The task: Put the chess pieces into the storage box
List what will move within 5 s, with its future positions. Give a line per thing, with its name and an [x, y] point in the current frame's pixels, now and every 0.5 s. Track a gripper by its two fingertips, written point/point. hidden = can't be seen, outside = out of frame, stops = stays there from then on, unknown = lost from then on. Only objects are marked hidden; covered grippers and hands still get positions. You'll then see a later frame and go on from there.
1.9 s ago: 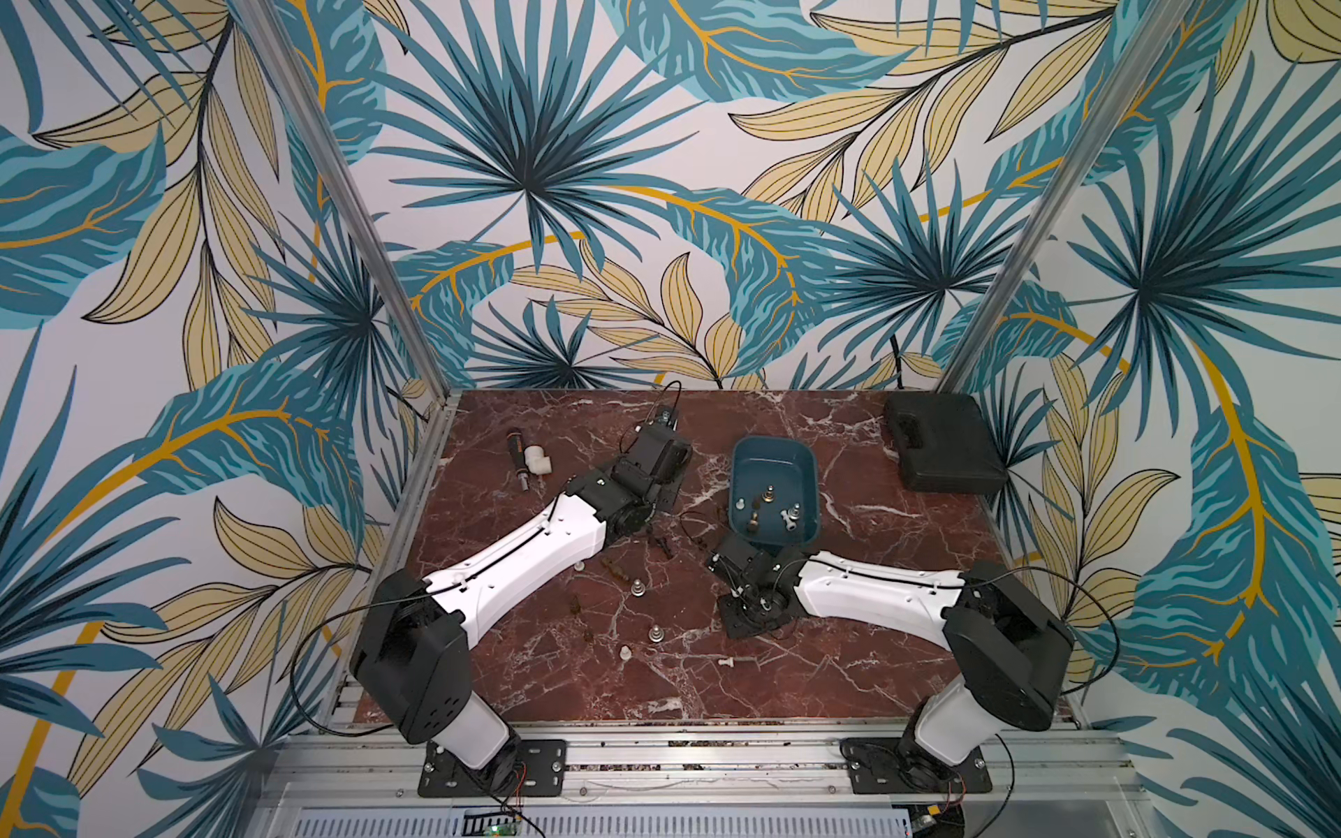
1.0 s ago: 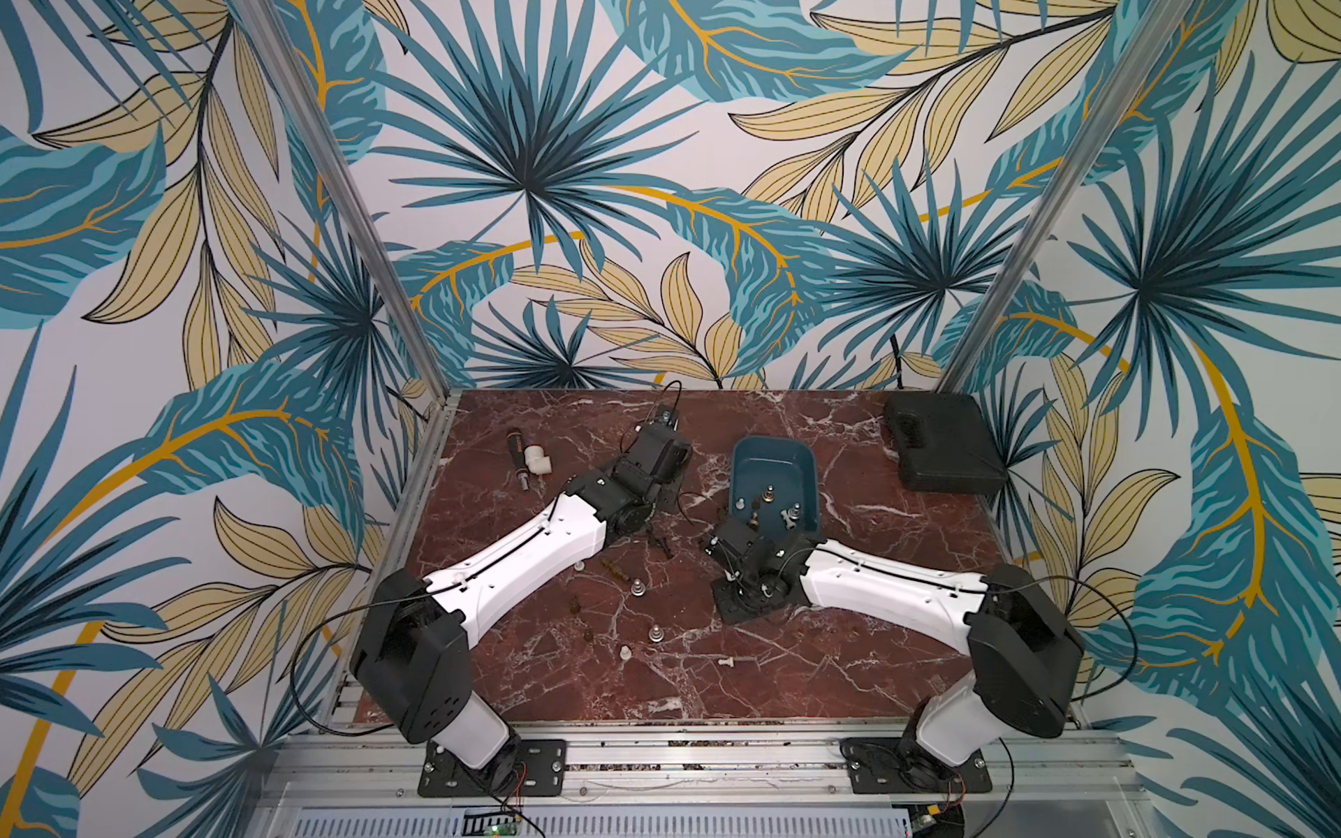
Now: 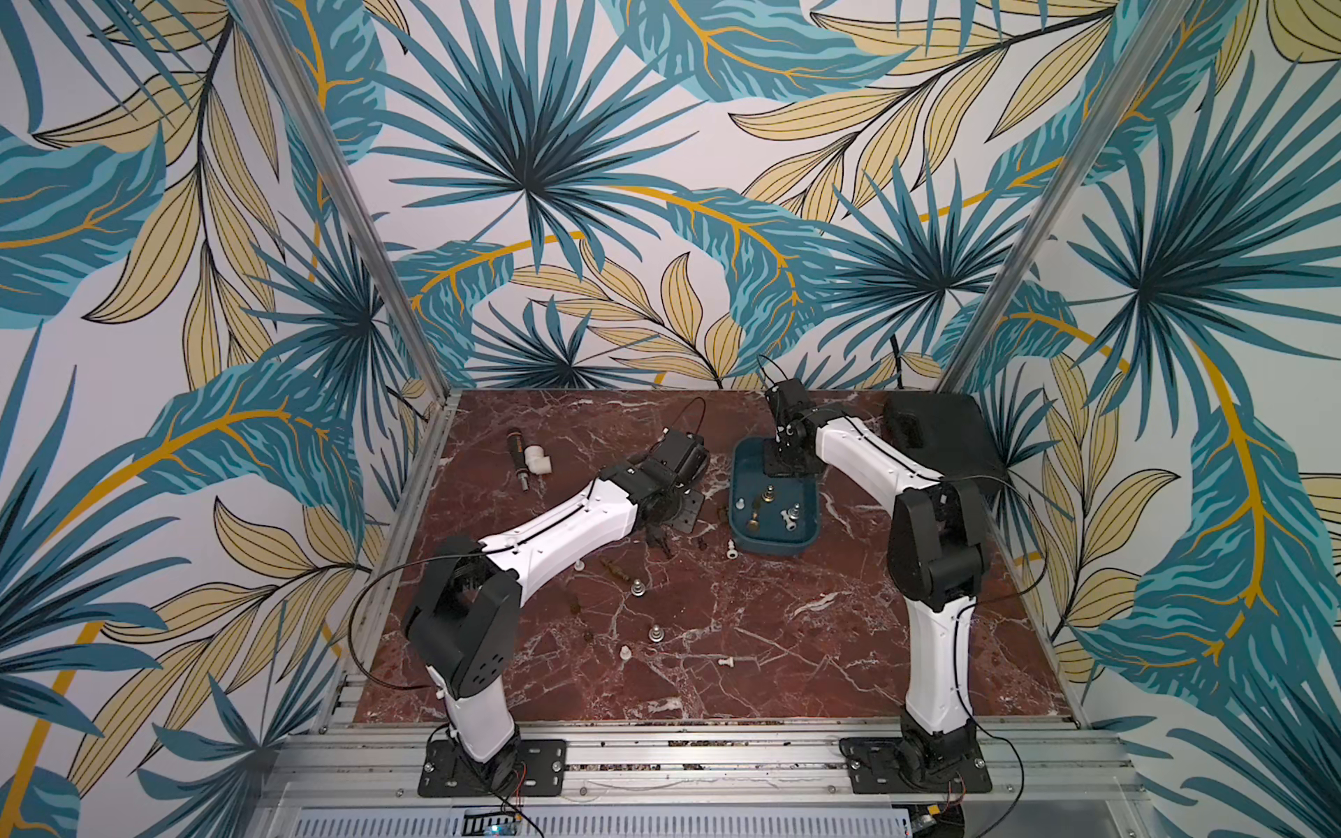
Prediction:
dark brown chess piece: [710, 509] [710, 509] hidden hidden hidden hidden hidden hidden hidden hidden [752, 488]
left gripper: [673, 517]/[691, 522] [691, 508]/[711, 512] [700, 507]/[721, 512] [703, 509]/[720, 513] [706, 509]/[717, 513] [706, 509]/[717, 513] [741, 503]/[751, 508] [756, 497]/[766, 501] [750, 497]/[769, 503] [742, 494]/[761, 499] [702, 485]/[721, 489]
right gripper: [784, 473]/[773, 471] [789, 470]/[773, 468] [799, 461]/[793, 446] [802, 470]/[796, 453] [803, 473]/[797, 457] [806, 473]/[800, 457] [822, 475]/[817, 458] [829, 483]/[826, 466] [828, 488]/[826, 471] [821, 504]/[817, 487] [778, 579]/[769, 563]

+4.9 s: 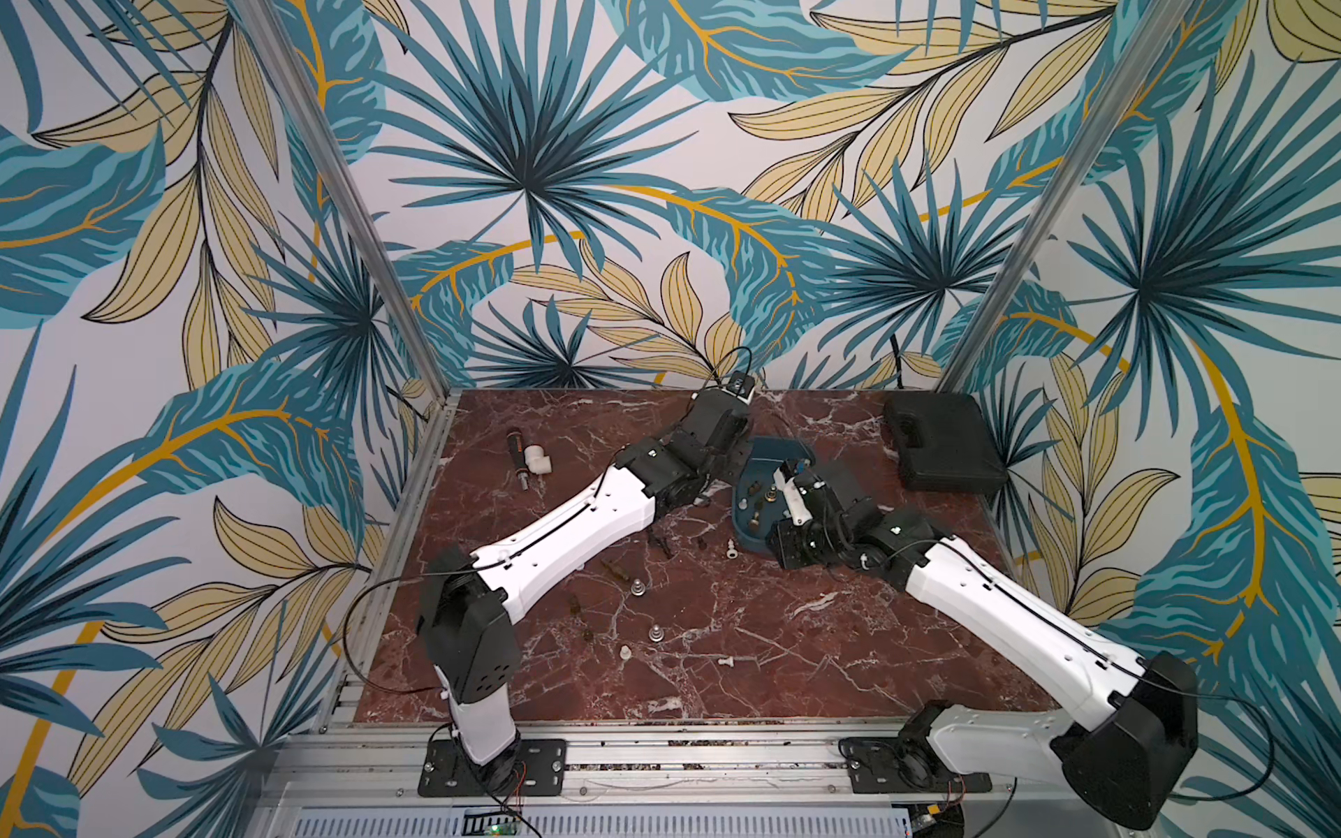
small white pawn: [725, 660] hidden hidden hidden hidden hidden hidden hidden hidden hidden [794, 488]
left gripper: [708, 482]/[727, 486] [675, 496]/[694, 500] [655, 505]/[674, 509] [653, 505]/[672, 509] [651, 506]/[669, 510] [646, 506]/[665, 510] [644, 506]/[663, 510] [647, 508]/[666, 512] [652, 509]/[670, 513] [659, 516]/[678, 520] [688, 538]/[707, 541]
right gripper: [784, 566]/[775, 549] [756, 632]/[744, 618] [734, 672]/[720, 659] [730, 674]/[718, 661] [730, 676]/[721, 666] [727, 672]/[719, 664] [743, 605]/[734, 598] [779, 498]/[770, 492] [798, 484]/[790, 480] [804, 486]/[789, 480] [813, 474]/[805, 459]

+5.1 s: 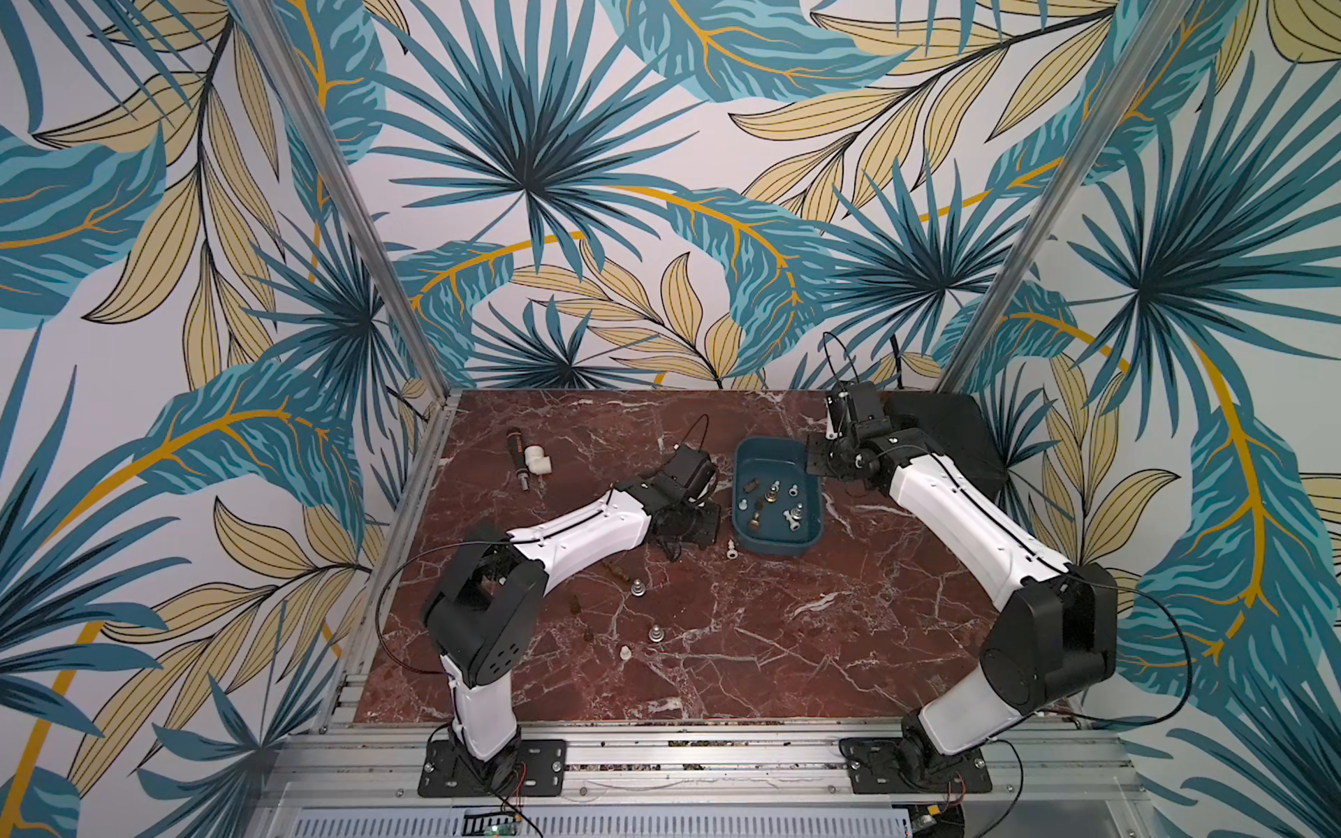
silver pawn: [731, 551] hidden hidden hidden hidden hidden hidden hidden [790, 517] hidden [790, 517]
left gripper: [694, 543]/[712, 545] [717, 550]/[737, 553] [723, 550]/[739, 554] [727, 551]/[737, 555] [725, 551]/[736, 555] [719, 545]/[729, 549] [755, 517]/[766, 521] [774, 515]/[785, 519] [769, 514]/[786, 520] [703, 486]/[722, 492] [629, 498]/[648, 502]
right gripper: [815, 471]/[809, 455] [818, 477]/[812, 460] [825, 482]/[819, 465] [828, 482]/[824, 465] [828, 482]/[824, 465] [832, 480]/[828, 463] [834, 485]/[831, 468] [836, 486]/[834, 469] [839, 488]/[837, 471] [790, 515]/[782, 498] [715, 613]/[699, 601]

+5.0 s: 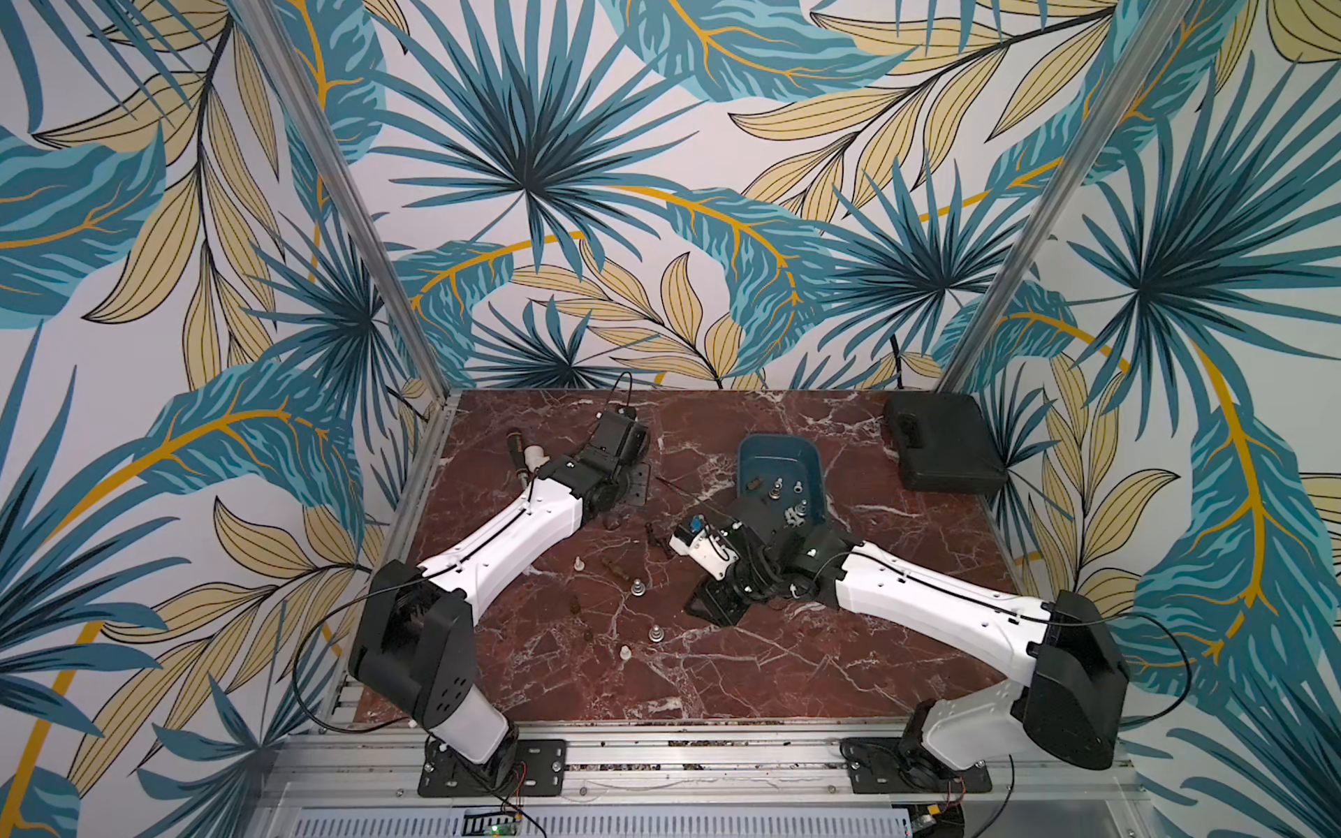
silver chess piece: [656, 633] [656, 633] hidden hidden hidden hidden hidden hidden [790, 476] stops
left gripper: [624, 499]/[643, 503] [595, 497]/[614, 499] [593, 499]/[612, 501] [593, 503]/[612, 505] [585, 497]/[603, 499] [587, 501]/[606, 503] [591, 504]/[610, 506] [596, 505]/[615, 507] [602, 505]/[621, 507] [612, 515]/[631, 518] [627, 545]/[646, 550]
right gripper: [710, 620]/[694, 608] [670, 641]/[654, 628] [666, 641]/[650, 629] [662, 639]/[654, 631] [677, 612]/[668, 603] [771, 501]/[763, 494] [786, 478]/[776, 475] [799, 470]/[785, 464] [808, 455]/[800, 443] [801, 462]/[795, 446] [794, 469]/[787, 453]

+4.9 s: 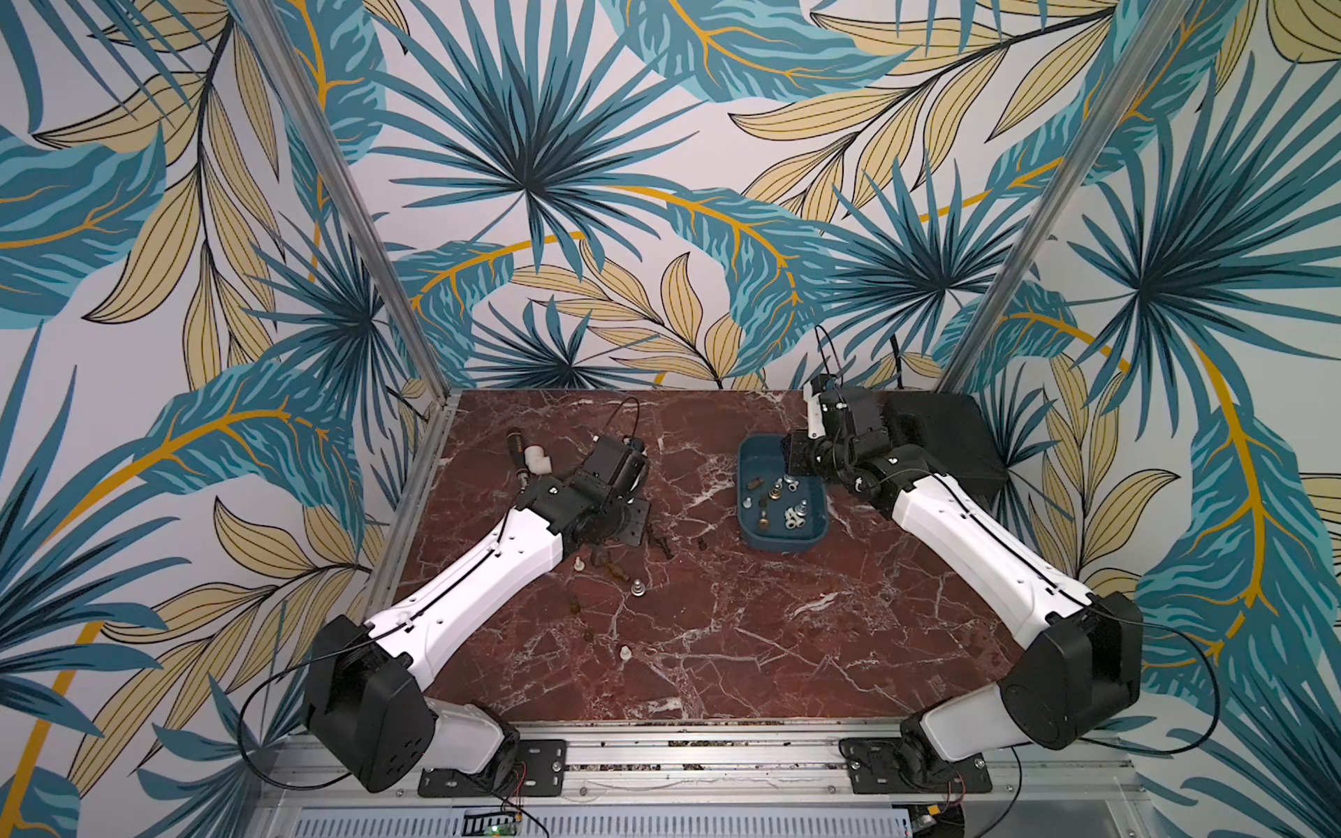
black chess piece: [652, 534] hidden hidden hidden hidden hidden hidden hidden hidden hidden [773, 530]
left gripper: [622, 538]/[641, 543] [639, 564]/[658, 570] [643, 570]/[662, 576] [644, 556]/[661, 561] [645, 542]/[661, 546] [647, 533]/[657, 535] [655, 514]/[666, 517] [717, 476]/[728, 480] [771, 512]/[782, 517] [771, 518]/[787, 522] [766, 508]/[785, 514]
right gripper: [794, 469]/[788, 453] [792, 469]/[786, 453] [780, 469]/[773, 453] [776, 469]/[770, 453] [773, 469]/[767, 453] [771, 469]/[765, 453] [779, 471]/[773, 454] [813, 479]/[810, 462] [832, 493]/[830, 474] stops

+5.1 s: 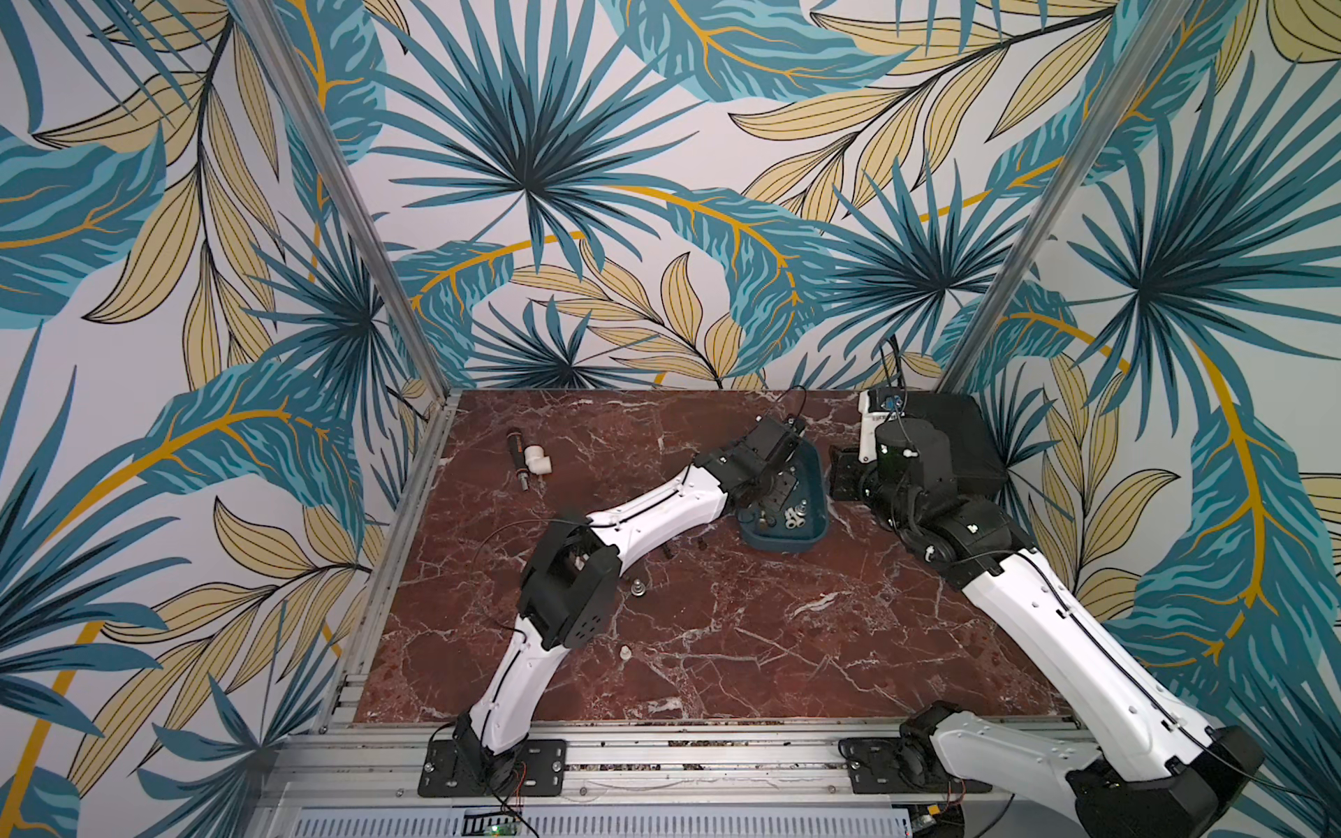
left gripper: [765, 505]/[784, 511] [678, 504]/[696, 508] [601, 527]/[619, 531] [569, 531]/[588, 534] [524, 543]/[543, 545] [525, 543]/[544, 545] [527, 542]/[545, 544] [529, 541]/[548, 543] [544, 531]/[563, 533] [571, 523]/[590, 526] [580, 522]/[599, 524]
right gripper: [834, 494]/[832, 476] [790, 520]/[781, 502] [723, 579]/[710, 564] [677, 600]/[662, 586] [647, 593]/[631, 580] [646, 593]/[634, 583] [647, 590]/[638, 582] [654, 577]/[646, 569] [734, 499]/[726, 492] [767, 465]/[756, 461] [767, 465]/[752, 461]

